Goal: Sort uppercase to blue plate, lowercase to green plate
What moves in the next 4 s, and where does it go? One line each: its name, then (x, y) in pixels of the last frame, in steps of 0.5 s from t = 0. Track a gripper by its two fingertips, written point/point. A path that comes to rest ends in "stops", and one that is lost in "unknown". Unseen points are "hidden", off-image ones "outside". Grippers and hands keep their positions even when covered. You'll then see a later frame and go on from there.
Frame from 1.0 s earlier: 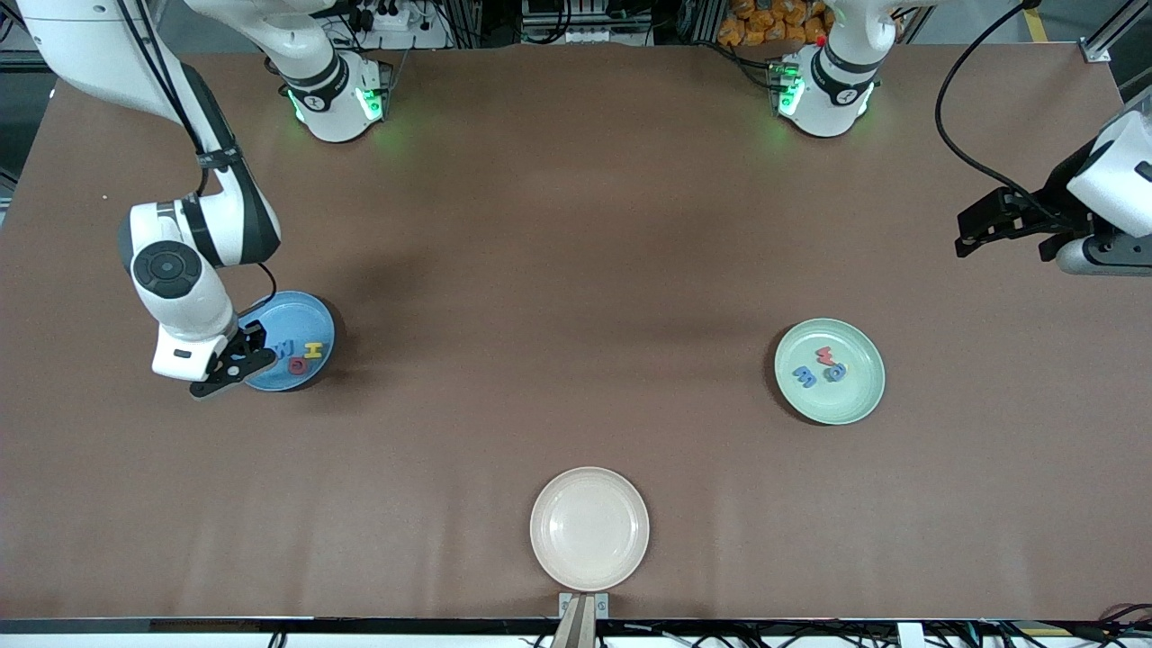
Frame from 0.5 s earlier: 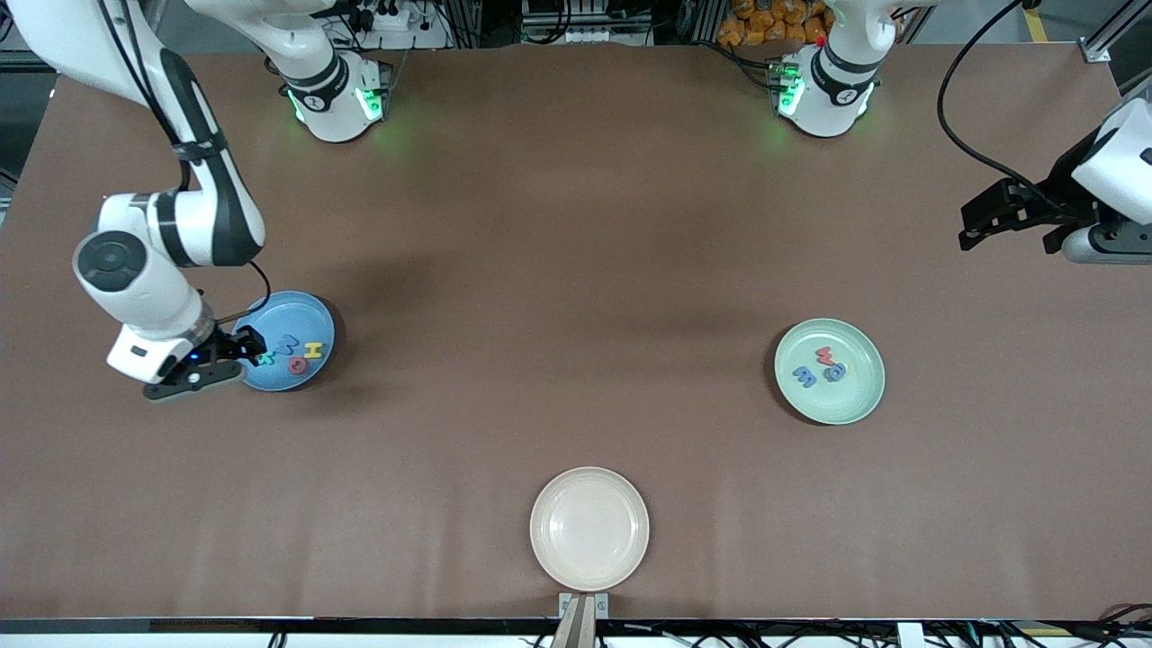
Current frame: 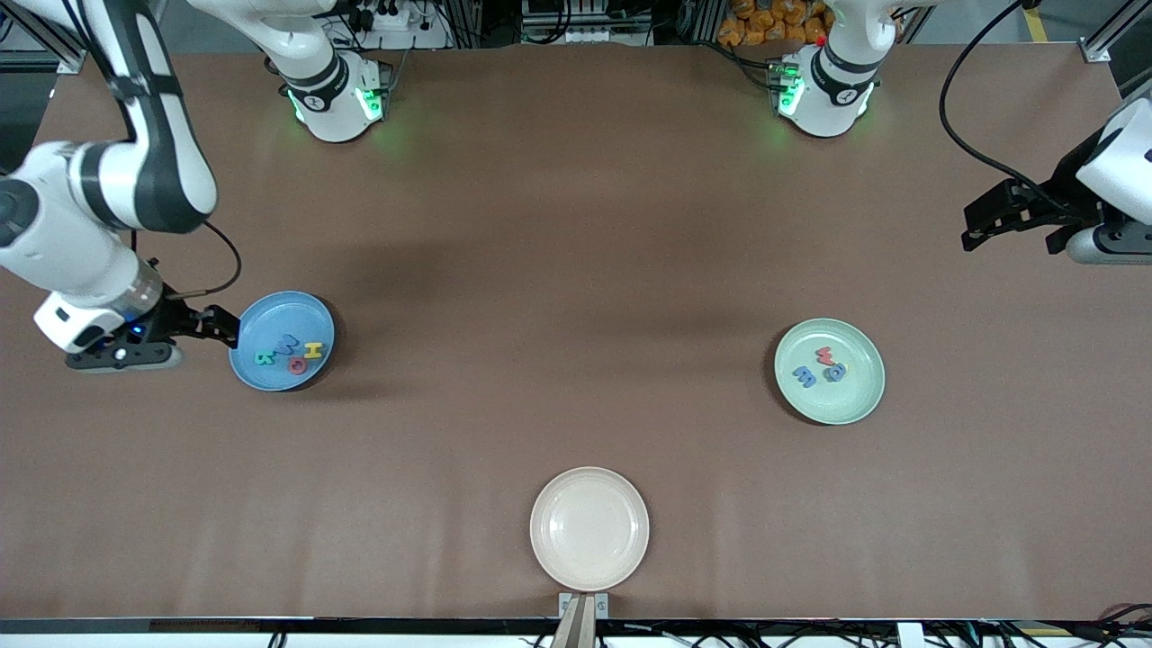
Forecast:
robot's right gripper: (177, 348)/(234, 343) (109, 297)/(176, 297) (65, 218)/(138, 218) stops

